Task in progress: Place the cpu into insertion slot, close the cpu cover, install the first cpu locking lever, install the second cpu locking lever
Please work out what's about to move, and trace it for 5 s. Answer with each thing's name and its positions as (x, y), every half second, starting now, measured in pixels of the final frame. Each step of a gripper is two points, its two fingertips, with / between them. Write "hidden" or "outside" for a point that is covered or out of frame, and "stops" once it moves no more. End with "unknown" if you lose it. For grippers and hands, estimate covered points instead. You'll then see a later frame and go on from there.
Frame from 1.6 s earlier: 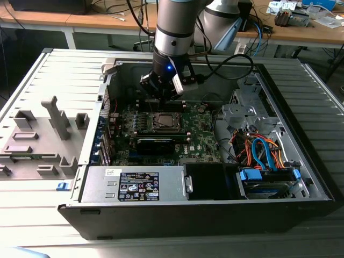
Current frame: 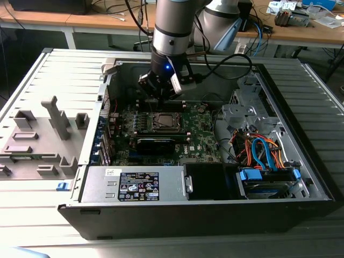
gripper: (160, 108)/(160, 108) (160, 108)/(159, 108) (159, 108)/(159, 108) (159, 108)/(159, 108) (159, 108)/(158, 108) (159, 108)/(158, 108) (159, 108)/(158, 108) (157, 108)/(157, 108) (150, 108)/(150, 107) (149, 107)/(148, 107) (147, 107)/(146, 107)

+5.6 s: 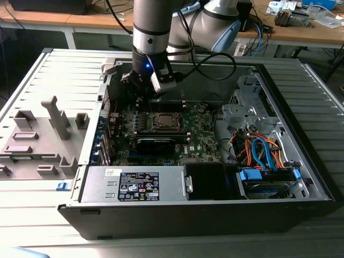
gripper: (145, 107)/(145, 107) (150, 108)/(150, 108) (155, 108)/(154, 108) (157, 108)/(157, 108) (157, 108)/(157, 108) (157, 107)/(157, 107) (157, 107)/(157, 107) (156, 107)/(156, 107) stops

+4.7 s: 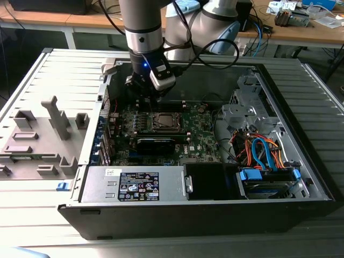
gripper: (155, 107)/(154, 107) (153, 107)/(153, 107) (153, 107)/(153, 107) (152, 107)/(152, 107) (151, 107)/(151, 107) (151, 106)/(151, 106) (151, 106)/(151, 106) (151, 105)/(151, 105) (151, 104)/(150, 104) stops

